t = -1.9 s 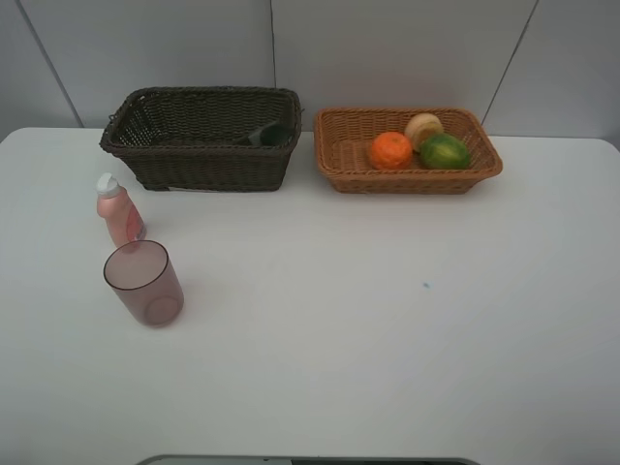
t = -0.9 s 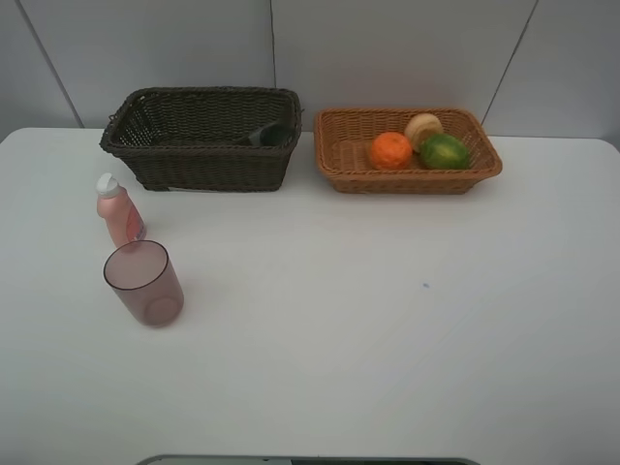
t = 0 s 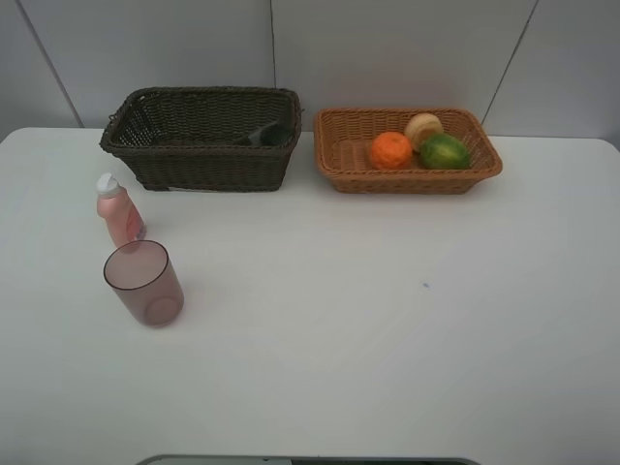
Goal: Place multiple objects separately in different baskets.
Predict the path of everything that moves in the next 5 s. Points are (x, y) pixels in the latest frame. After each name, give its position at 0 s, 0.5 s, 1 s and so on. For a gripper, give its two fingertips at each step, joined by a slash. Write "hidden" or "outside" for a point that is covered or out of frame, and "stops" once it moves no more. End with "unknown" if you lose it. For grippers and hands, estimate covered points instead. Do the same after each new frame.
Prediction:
pink bottle with white cap: (121, 213) (121, 213) (121, 213) (121, 213) (121, 213) (121, 213) (121, 213) (122, 214) (123, 215) (118, 198) (105, 89)
black gripper: outside outside (2, 157)/(81, 159) (36, 163)/(108, 166) (62, 181)/(128, 184) (88, 199)/(148, 203) (96, 199)/(155, 203) (99, 199)/(146, 207) (102, 199)/(139, 209) (94, 178)/(135, 189) (73, 62)/(121, 72)

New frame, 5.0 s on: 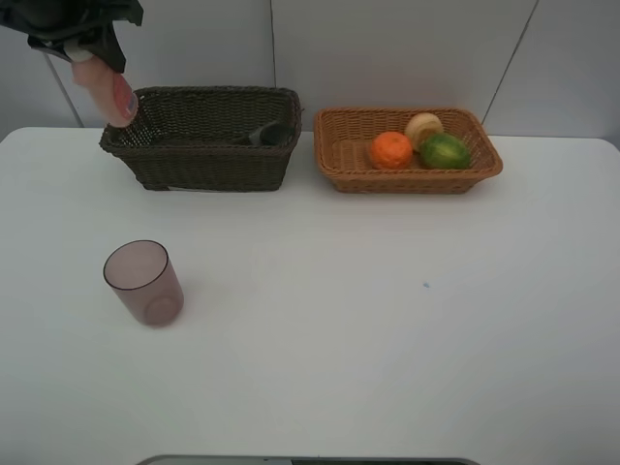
pink bottle with white cap: (105, 89) (141, 99) (167, 111) (193, 122) (220, 134) stops
translucent mauve cup: (144, 283) (144, 283) (144, 283) (144, 283) (144, 283) (144, 283) (144, 283) (144, 283) (144, 281) (144, 280) (144, 262)
black gripper: (73, 62)/(121, 72) (116, 76)/(154, 82) (122, 83)/(165, 87) (128, 91)/(176, 92) (135, 98)/(188, 98) (69, 131)/(133, 141) (88, 218)/(119, 236) (100, 247)/(124, 259) (115, 260)/(135, 265) (131, 272)/(146, 270) (137, 261)/(151, 256)

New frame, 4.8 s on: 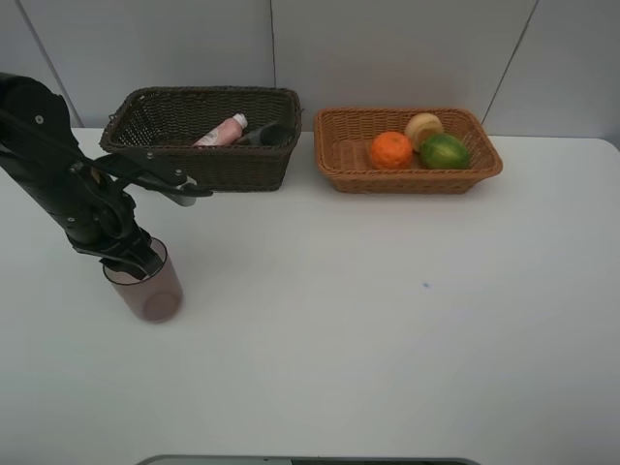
translucent mauve cup: (143, 279) (144, 245) (145, 210) (152, 171) (169, 126) (173, 107) (166, 114) (160, 120) stops
black gripper: (139, 278)/(152, 273) (135, 242)/(150, 236) (132, 206)/(148, 200) (137, 165)/(152, 160) (152, 118)/(163, 115) (155, 99)/(168, 98) (146, 106)/(170, 107) (138, 113)/(171, 115) outside outside outside

